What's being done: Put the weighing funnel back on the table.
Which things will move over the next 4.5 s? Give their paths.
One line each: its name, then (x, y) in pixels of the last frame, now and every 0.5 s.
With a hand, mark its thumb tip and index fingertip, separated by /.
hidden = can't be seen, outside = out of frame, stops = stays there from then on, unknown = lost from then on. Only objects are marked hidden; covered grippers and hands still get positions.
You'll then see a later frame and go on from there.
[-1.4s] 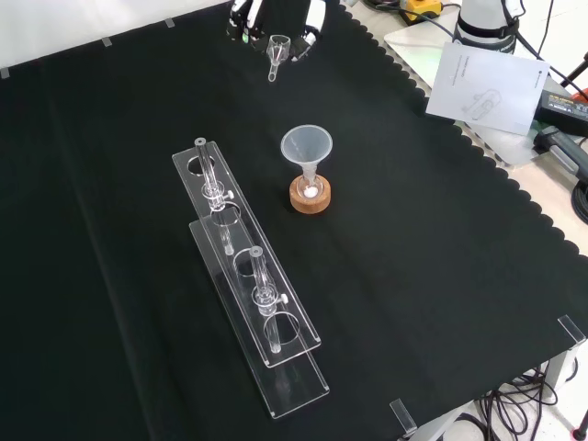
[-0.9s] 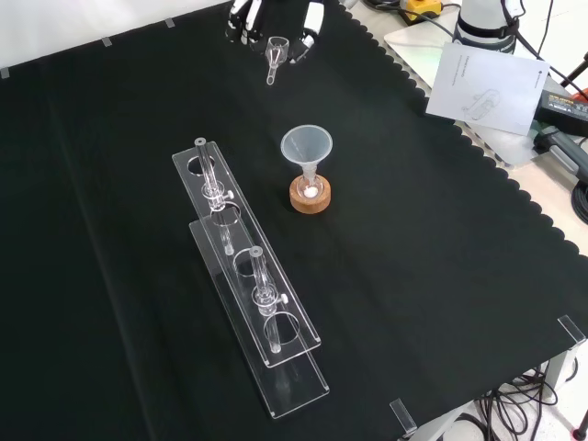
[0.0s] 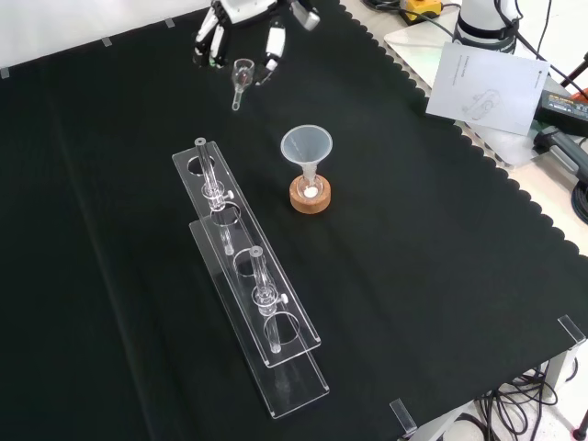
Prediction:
glass weighing funnel: (241, 80) (219, 99) (210, 121) (210, 136) (210, 151) (210, 158) (209, 163) (206, 164) (201, 167) (200, 168)
robot hand: (257, 83)/(224, 69) (234, 101)/(201, 90) (226, 122)/(192, 113) (226, 137)/(191, 128) (226, 151)/(190, 144) (226, 158)/(190, 151) (227, 163)/(189, 156) (224, 164)/(189, 158) (225, 164)/(179, 164) (226, 161)/(171, 157)

